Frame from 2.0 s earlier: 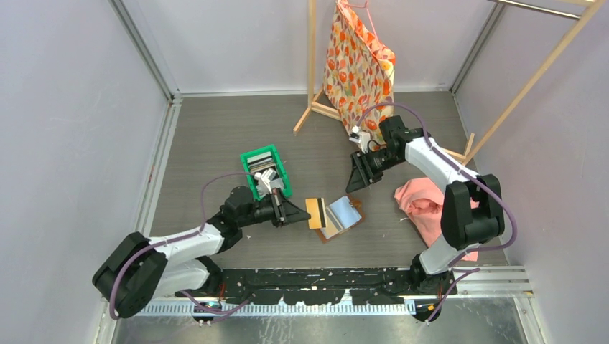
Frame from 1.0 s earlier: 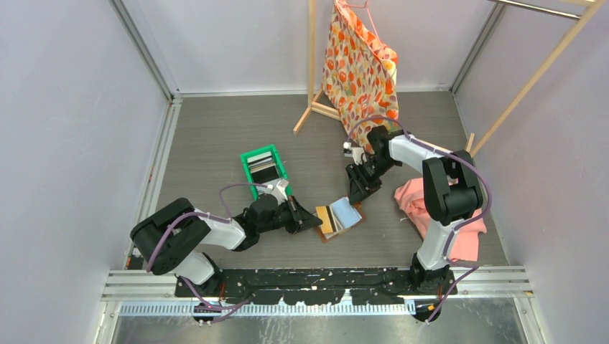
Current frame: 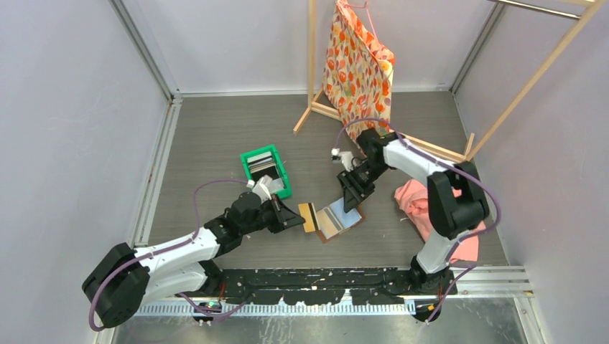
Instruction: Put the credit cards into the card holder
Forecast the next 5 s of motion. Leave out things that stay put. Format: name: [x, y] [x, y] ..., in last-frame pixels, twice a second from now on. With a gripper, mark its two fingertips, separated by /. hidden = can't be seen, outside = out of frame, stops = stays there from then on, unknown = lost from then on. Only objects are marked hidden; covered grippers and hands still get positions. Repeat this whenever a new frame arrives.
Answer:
orange card with black stripe: [308, 217] [305, 217] [302, 217] [302, 213] [308, 204] [315, 198] [323, 195] [328, 195] [328, 201] [327, 209] [323, 205]
brown card holder with blue sleeves: [339, 219] [332, 222] [323, 226] stops
robot's left gripper: [304, 220]/[304, 220] [302, 222]/[302, 222] [297, 218]/[297, 218] [295, 220]/[295, 220] [302, 210]/[302, 210] [312, 200]/[313, 200] [323, 201]/[323, 201] [323, 201]/[323, 201] [323, 202]/[324, 202] [296, 215]/[302, 214] [298, 227]/[306, 224]
robot's right gripper: [346, 210]/[352, 206] [353, 211]/[358, 208] [343, 219]/[346, 218] [344, 214]/[349, 210] [338, 204]/[342, 202] [329, 197]/[331, 196] [328, 187]/[330, 187] [328, 185]/[329, 185] [329, 186]/[329, 186] [332, 207]/[332, 207] [325, 195]/[325, 195]

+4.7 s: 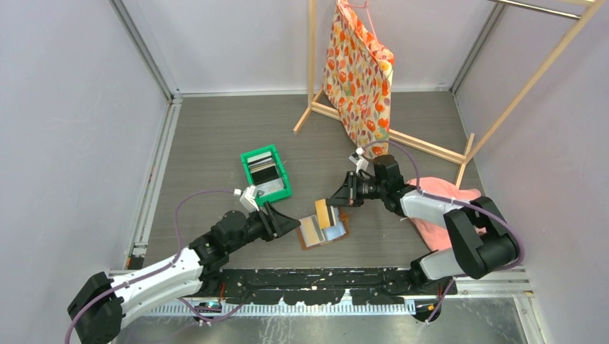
orange card with black stripe: [326, 213] [320, 198] [319, 196] [320, 198] [321, 201] [322, 205] [327, 213] [330, 218] [331, 215] [329, 217] [328, 220]
robot's left gripper: [292, 224]/[299, 222] [304, 222]/[312, 219] [313, 207]/[318, 204] [319, 204]/[319, 204] [318, 209]/[319, 209] [315, 212]/[318, 212] [295, 223]/[300, 222] [301, 232]/[305, 231] stops
robot's right gripper: [328, 202]/[328, 202] [323, 188]/[323, 188] [322, 185]/[322, 185] [321, 187]/[322, 188] [322, 194]/[322, 194] [324, 196]/[324, 196] [330, 209]/[330, 209] [331, 210]/[331, 210] [332, 208]/[332, 208] [330, 209]/[330, 209] [329, 212]/[329, 212]

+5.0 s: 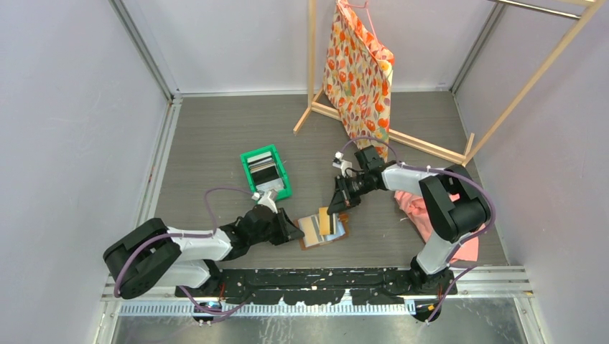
orange card with black stripe: [328, 220] [326, 222] [330, 224] [329, 227] [327, 229] [324, 230] [324, 232] [327, 235] stops
robot's left gripper: [300, 234]/[303, 233] [303, 234]/[306, 233] [303, 234]/[306, 233] [304, 234]/[307, 233] [304, 234]/[307, 233] [304, 234]/[307, 233] [304, 234]/[307, 233] [304, 235]/[307, 234] [304, 235]/[308, 233] [299, 231]/[304, 229] [314, 258]/[315, 258]
robot's right gripper: [329, 213]/[329, 213] [327, 214]/[327, 214] [332, 216]/[332, 216] [328, 219]/[328, 219] [329, 222]/[329, 222] [326, 223]/[326, 223] [326, 224]/[327, 225] [328, 229]/[329, 229] stops

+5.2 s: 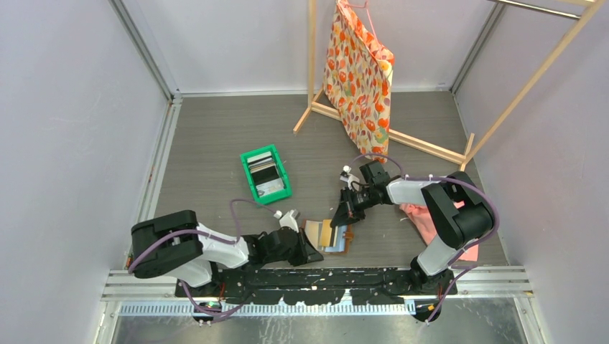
orange card with black stripe: [329, 233] [329, 232] [329, 230] [328, 228] [326, 228] [325, 231] [326, 234] [327, 236] [331, 231] [336, 224] [342, 216]
brown card holder with blue sleeves: [324, 238] [325, 233] [325, 231] [323, 232] [323, 233] [323, 235] [326, 237] [329, 238] [335, 232] [341, 223] [345, 213]
robot's left gripper: [322, 257]/[323, 256] [331, 247]/[332, 247] [333, 251]/[336, 249] [311, 253]/[320, 250] [283, 246]/[295, 241] [294, 243]/[305, 238] [301, 242]/[308, 239] stops
robot's right gripper: [332, 225]/[332, 225] [332, 224]/[332, 224] [331, 223]/[331, 223] [330, 220]/[330, 220] [327, 221]/[327, 221] [327, 224]/[327, 224] [328, 227]/[328, 227] [329, 229]/[330, 229] [324, 225]/[328, 226] [326, 217]/[337, 215] [331, 213]/[341, 204]

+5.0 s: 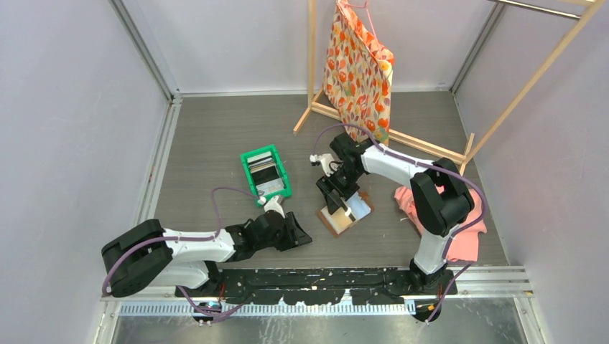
robot's left gripper: [302, 241]/[310, 238] [303, 241]/[312, 239] [304, 241]/[312, 239] [304, 240]/[312, 238] [319, 232]/[323, 231] [325, 228]/[329, 226] [324, 228]/[328, 226] [323, 228]/[327, 226] [316, 230]/[322, 229] [306, 224]/[315, 223] [308, 232]/[316, 232]
robot's right gripper: [331, 212]/[341, 202] [330, 206]/[340, 194] [327, 204]/[335, 189] [331, 202]/[338, 191] [335, 208]/[341, 202] [332, 219]/[335, 216] [338, 208]/[342, 204] [333, 216]/[336, 212] [335, 203]/[341, 195] [349, 188]/[358, 178] [358, 201]/[351, 186]

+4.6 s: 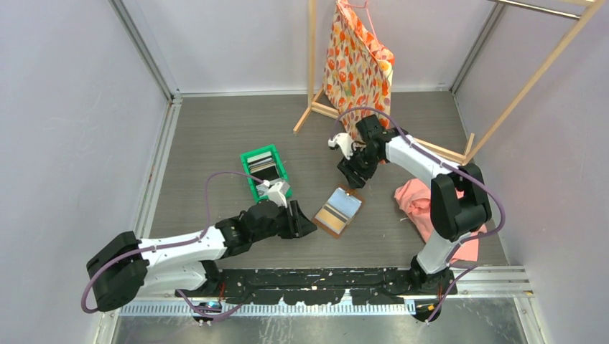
robot's left gripper: [307, 226]/[316, 226] [308, 232]/[317, 232] [308, 232]/[317, 232] [309, 233]/[317, 233] [310, 235]/[319, 235] [311, 235]/[320, 235] [312, 236]/[320, 237] [313, 237]/[321, 237] [308, 239]/[319, 238] [300, 238]/[316, 236] [302, 235]/[321, 230]
robot's right gripper: [351, 188]/[358, 176] [356, 199]/[349, 186] [354, 198]/[348, 190] [351, 196]/[350, 194] [354, 191]/[354, 191] [355, 197]/[351, 187] [354, 200]/[349, 192] [352, 194]/[352, 193] [355, 200]/[354, 199] [356, 211]/[356, 210] [358, 219]/[358, 218]

